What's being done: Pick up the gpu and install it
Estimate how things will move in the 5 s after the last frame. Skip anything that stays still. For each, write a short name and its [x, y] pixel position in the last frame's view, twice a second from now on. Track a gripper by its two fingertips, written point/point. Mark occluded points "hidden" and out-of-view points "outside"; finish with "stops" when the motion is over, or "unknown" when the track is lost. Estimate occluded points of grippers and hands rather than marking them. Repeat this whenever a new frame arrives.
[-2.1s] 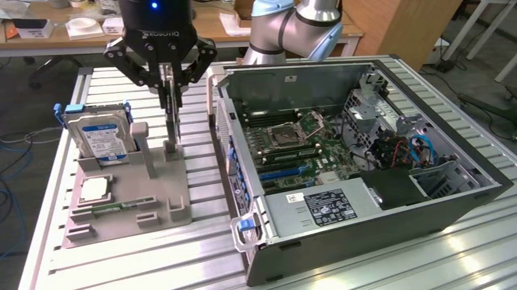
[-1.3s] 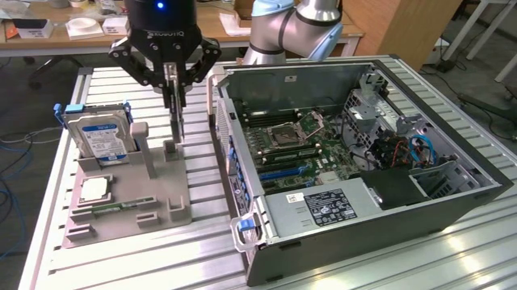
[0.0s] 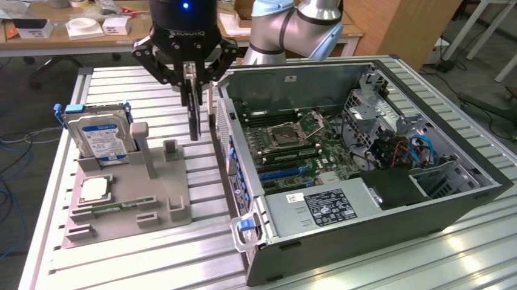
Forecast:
graphics card: [193, 101] [201, 101] [207, 100] [213, 100] [219, 99] [225, 99] [231, 98] [237, 98] [243, 97] [250, 97] [254, 96]
gripper: [198, 105]/[186, 105] [203, 104]/[192, 105] [209, 103]/[198, 104] [215, 103]/[205, 103] [221, 102]/[211, 103] [228, 102]/[217, 102] [234, 102]/[224, 103] [239, 102]/[228, 103] [244, 102]/[234, 102] [249, 101]/[239, 102] [254, 100]/[244, 101]

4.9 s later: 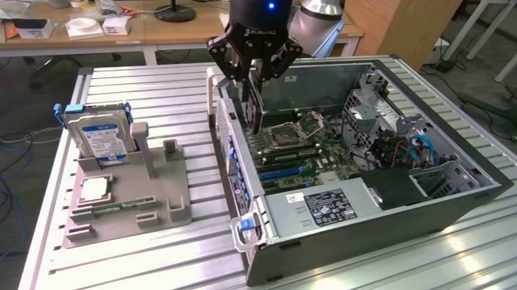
graphics card: [254, 96] [258, 96] [263, 96] [268, 95] [273, 95] [277, 94] [282, 94] [287, 94] [291, 93] [294, 93] [298, 92]
gripper: [253, 101]/[243, 101] [257, 100]/[248, 101] [262, 100]/[252, 100] [267, 99]/[257, 100] [272, 99]/[262, 99] [276, 98]/[266, 99] [280, 98]/[271, 98] [284, 97]/[275, 98] [288, 97]/[279, 98] [292, 97]/[283, 97] [296, 96]/[287, 97]

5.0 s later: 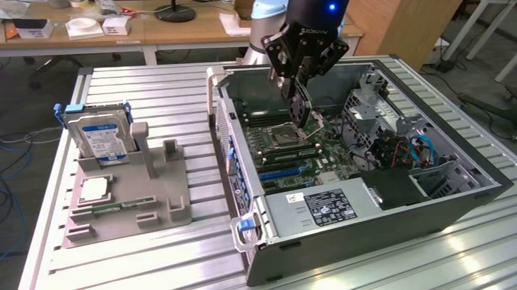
graphics card: [298, 92] [301, 92] [304, 92] [307, 91] [310, 91] [312, 91] [315, 90] [317, 90] [319, 90] stops
gripper: [296, 96]/[287, 97] [299, 96]/[290, 96] [302, 95]/[293, 96] [306, 95]/[297, 96] [309, 95]/[300, 95] [312, 95]/[303, 95] [315, 94]/[306, 95] [317, 94]/[309, 94] [321, 94]/[312, 94] stops

